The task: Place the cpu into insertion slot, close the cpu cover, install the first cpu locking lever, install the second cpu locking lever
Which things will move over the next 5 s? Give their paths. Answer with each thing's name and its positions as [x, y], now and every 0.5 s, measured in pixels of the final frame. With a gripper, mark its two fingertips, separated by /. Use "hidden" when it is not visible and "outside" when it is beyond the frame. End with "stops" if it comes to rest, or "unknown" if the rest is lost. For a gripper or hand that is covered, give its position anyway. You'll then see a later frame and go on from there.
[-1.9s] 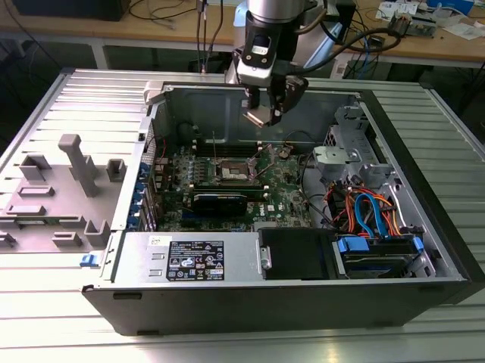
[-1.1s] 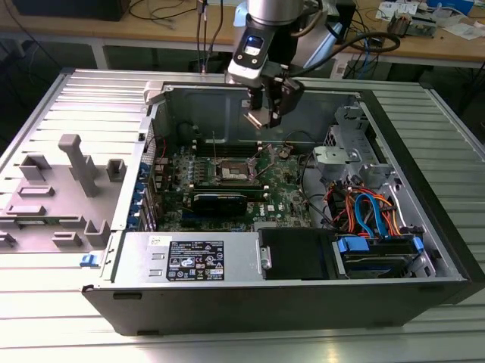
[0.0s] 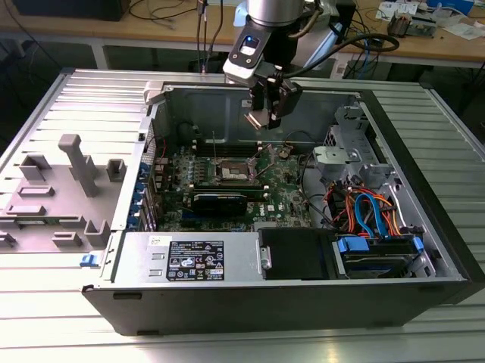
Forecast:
gripper: [271, 127]/[258, 113] [271, 127]/[258, 113] [271, 127]/[258, 113] [271, 127]/[258, 113] [271, 129]/[259, 114] [270, 130]/[260, 115] [269, 133]/[261, 117] [265, 133]/[258, 118] stops

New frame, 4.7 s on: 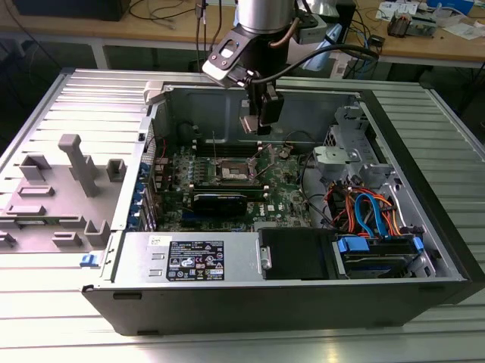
square silver CPU: [256, 123] [253, 123] [250, 123] [248, 123] [247, 124] [247, 125] [247, 125] [246, 126] [246, 129] [245, 133] [244, 138]
gripper: [262, 133]/[255, 118] [262, 133]/[255, 118] [259, 134]/[252, 118] [254, 133]/[247, 118] [251, 134]/[246, 119] [250, 136]/[247, 120] [250, 136]/[247, 121] [250, 137]/[247, 121] [250, 137]/[247, 121] [248, 141]/[246, 125] [245, 148]/[244, 132]

